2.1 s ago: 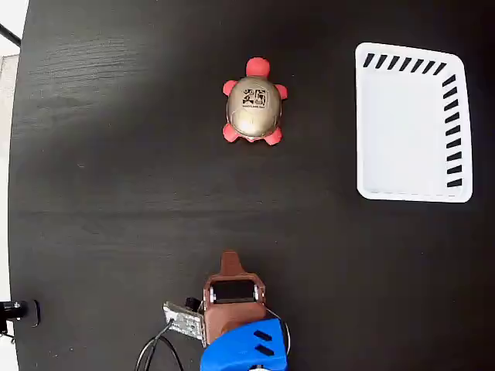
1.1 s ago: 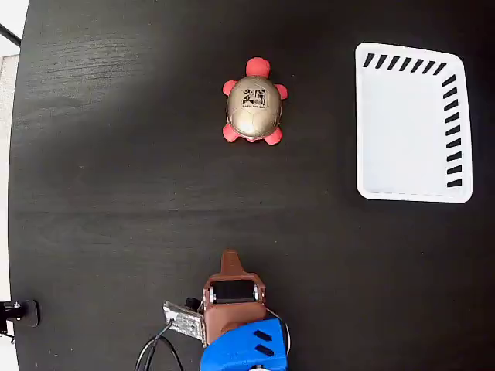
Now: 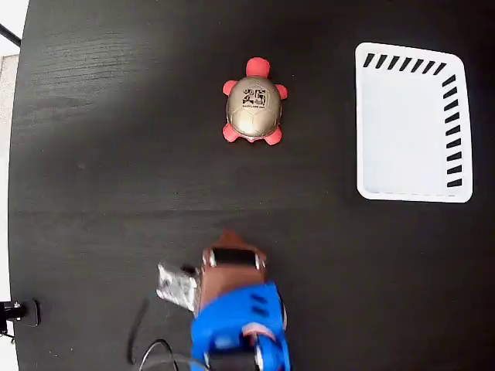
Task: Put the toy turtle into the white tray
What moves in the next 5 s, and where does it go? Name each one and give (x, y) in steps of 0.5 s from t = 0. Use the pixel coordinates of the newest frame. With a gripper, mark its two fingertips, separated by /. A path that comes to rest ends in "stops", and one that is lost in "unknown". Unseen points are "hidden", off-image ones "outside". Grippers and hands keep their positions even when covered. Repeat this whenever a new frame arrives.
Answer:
brown gripper on blue arm: (228, 234)/(229, 230) (227, 196)/(230, 193) (223, 151)/(228, 149) (236, 140)/(247, 135) (232, 138)/(265, 124) (220, 129)/(272, 115) (219, 123)/(282, 114) (219, 117)/(292, 113) (221, 117)/(292, 117) (219, 116)/(286, 115) (221, 115)/(287, 113)

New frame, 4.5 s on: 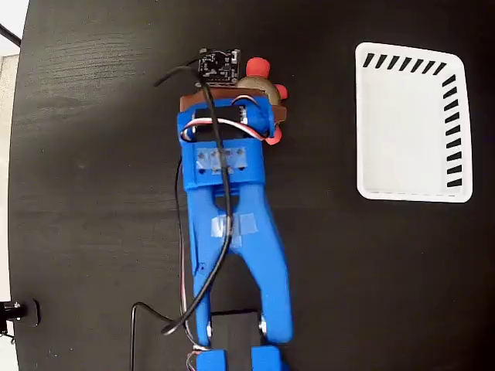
red toy turtle with gold shell: (254, 104) (254, 104) (254, 104) (254, 104) (254, 104) (255, 104) (257, 108) (258, 114) (261, 113) (288, 104) (357, 95)
brown gripper on blue arm: (219, 116)/(285, 114) (221, 115)/(288, 113) (224, 114)/(290, 111) (225, 115)/(291, 112) (228, 115)/(289, 113) (232, 113)/(284, 112) (235, 116)/(282, 114) (238, 120)/(281, 116) (241, 124)/(285, 112) (266, 125)/(312, 102) (338, 124)/(382, 89)

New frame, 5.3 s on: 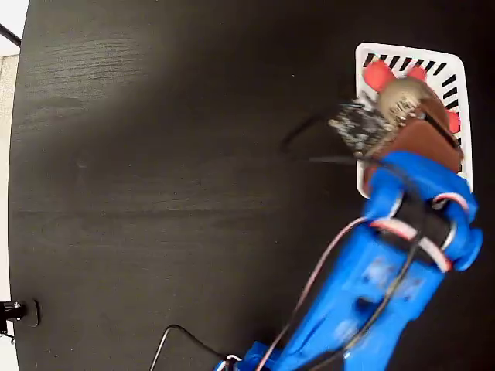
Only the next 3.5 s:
red toy turtle with gold shell: (409, 111) (411, 128) (411, 122) (404, 134) stops
brown gripper on blue arm: (388, 134)/(432, 101) (393, 148)/(432, 117) (392, 144)/(441, 105) (394, 142)/(444, 101) (312, 134)/(339, 108) (228, 137)/(230, 126) (230, 220)/(230, 214) (229, 252)/(229, 248)

